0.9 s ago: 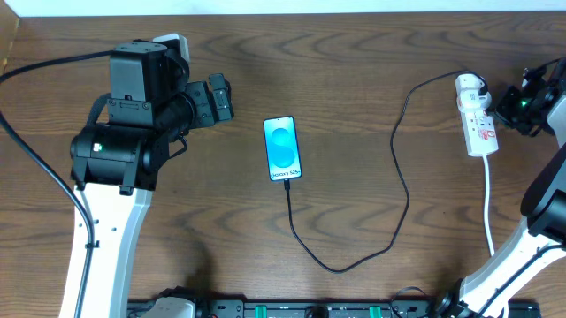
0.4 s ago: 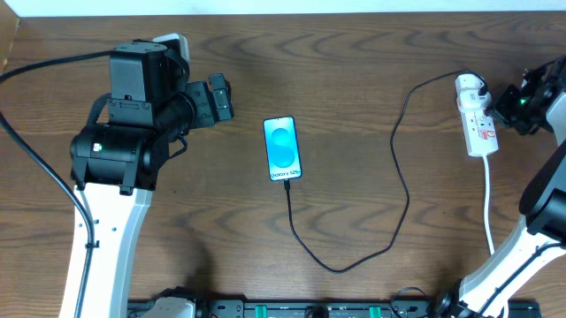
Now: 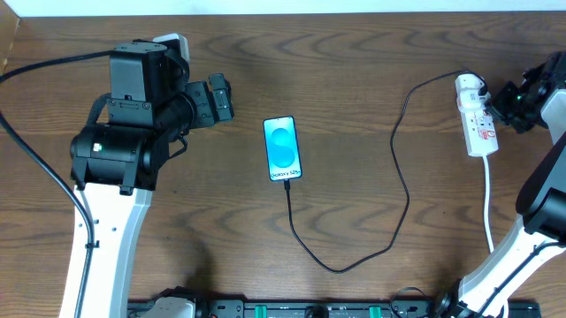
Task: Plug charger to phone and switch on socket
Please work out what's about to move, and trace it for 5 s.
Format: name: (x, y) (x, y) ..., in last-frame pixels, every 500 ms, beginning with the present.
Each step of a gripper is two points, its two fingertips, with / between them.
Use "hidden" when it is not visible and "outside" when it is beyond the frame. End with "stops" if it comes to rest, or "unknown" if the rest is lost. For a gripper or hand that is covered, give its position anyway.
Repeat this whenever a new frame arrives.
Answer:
left gripper: (164, 99)/(226, 86) (164, 99)/(226, 86) (164, 99)/(226, 86) (164, 99)/(226, 86) (164, 99)/(226, 86) (164, 99)/(226, 86) (164, 99)/(226, 86) (164, 99)/(226, 86) (164, 99)/(226, 86) (154, 101)/(216, 87) (134, 150)/(188, 138)
right gripper: (485, 110)/(486, 106) (483, 113)/(485, 108) (545, 93)/(547, 90) (513, 110)/(538, 99) (475, 131)/(534, 124) (452, 155)/(515, 154) (435, 168)/(493, 166) (429, 174)/(485, 173) stops

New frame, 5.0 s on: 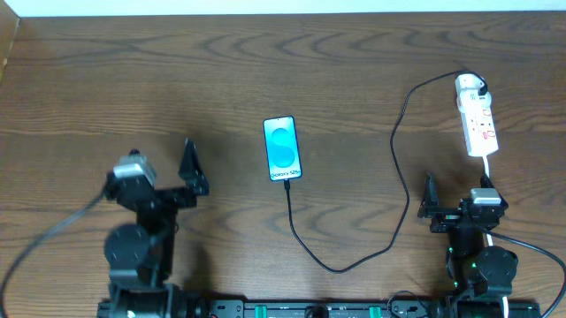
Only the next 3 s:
left gripper: (134, 150)/(188, 138) (143, 174)/(193, 162) (146, 180)/(195, 169) stops

